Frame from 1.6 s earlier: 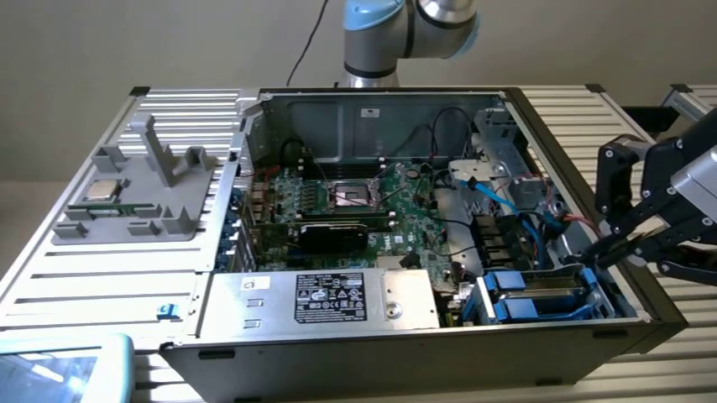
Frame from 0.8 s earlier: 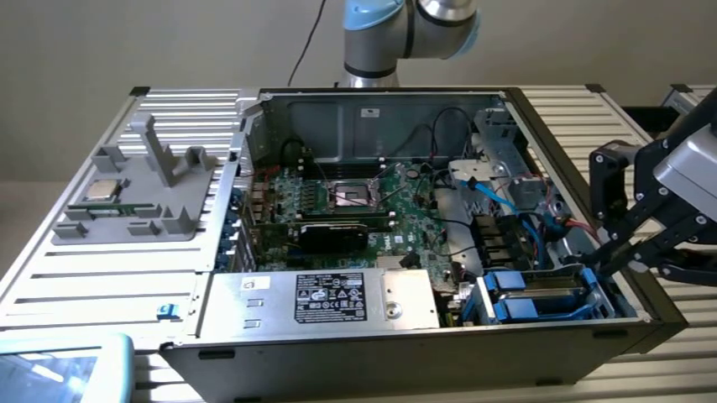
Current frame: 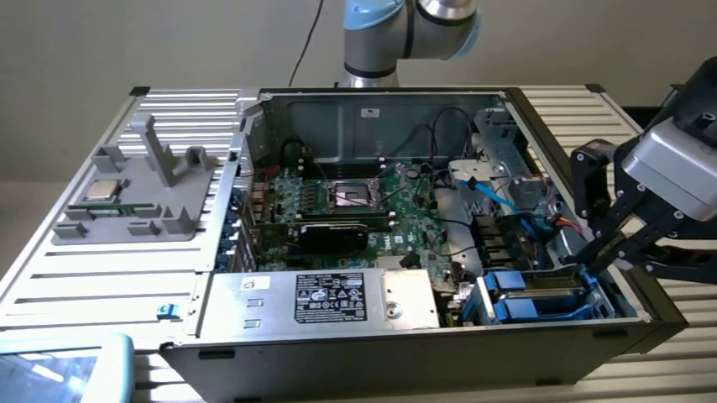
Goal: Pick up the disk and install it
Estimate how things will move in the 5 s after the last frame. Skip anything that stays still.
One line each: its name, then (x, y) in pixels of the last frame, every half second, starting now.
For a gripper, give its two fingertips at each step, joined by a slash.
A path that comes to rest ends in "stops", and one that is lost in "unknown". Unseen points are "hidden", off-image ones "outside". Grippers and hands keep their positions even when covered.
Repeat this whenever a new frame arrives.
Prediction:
black power connector with colored wires: (575, 262) (572, 258) (569, 254) (568, 252) (568, 251) (569, 250) (569, 250) (569, 250) (568, 250) (567, 250) (562, 249)
gripper: (588, 259)/(594, 265) (580, 250)/(586, 256) (577, 247)/(583, 252) (575, 244)/(581, 249) (577, 243)/(583, 248) (577, 243)/(583, 248) (577, 243)/(583, 248) (578, 243)/(583, 248) (578, 243)/(583, 248) (575, 243)/(581, 249) (568, 243)/(573, 249)

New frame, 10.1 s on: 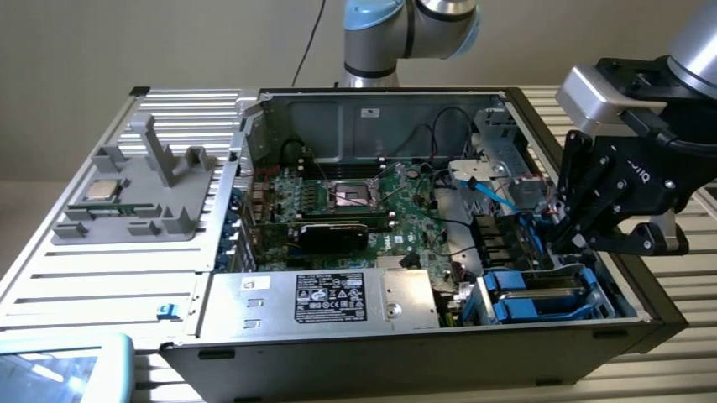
black power connector with colored wires: (551, 245) (550, 247) (549, 250) (549, 252) (549, 255) (548, 258) (547, 260) (545, 262) stops
gripper: (558, 241)/(561, 247) (557, 243)/(560, 248) (558, 245)/(560, 250) (558, 246)/(561, 252) (559, 251)/(561, 256) (557, 253)/(560, 259) (555, 256)/(557, 261) (554, 258)/(557, 263) stops

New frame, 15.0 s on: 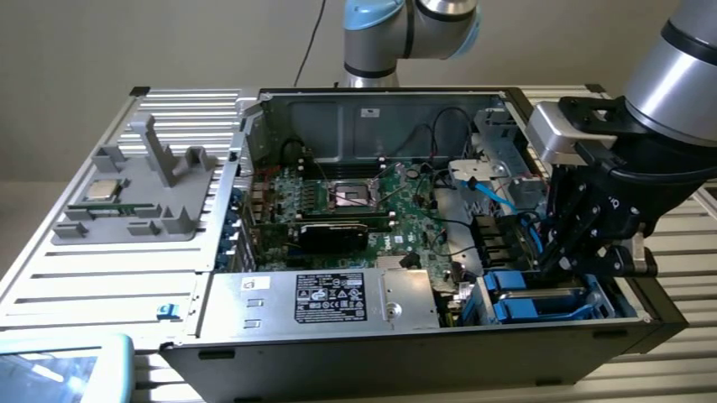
gripper: (550, 265)/(552, 270) (550, 265)/(552, 271) (549, 267)/(552, 272) (550, 267)/(552, 272) (550, 267)/(552, 272) (550, 267)/(553, 272) (550, 261)/(556, 274) (558, 253)/(564, 265) (567, 242)/(573, 255) (574, 231)/(581, 244) (579, 221)/(587, 233)

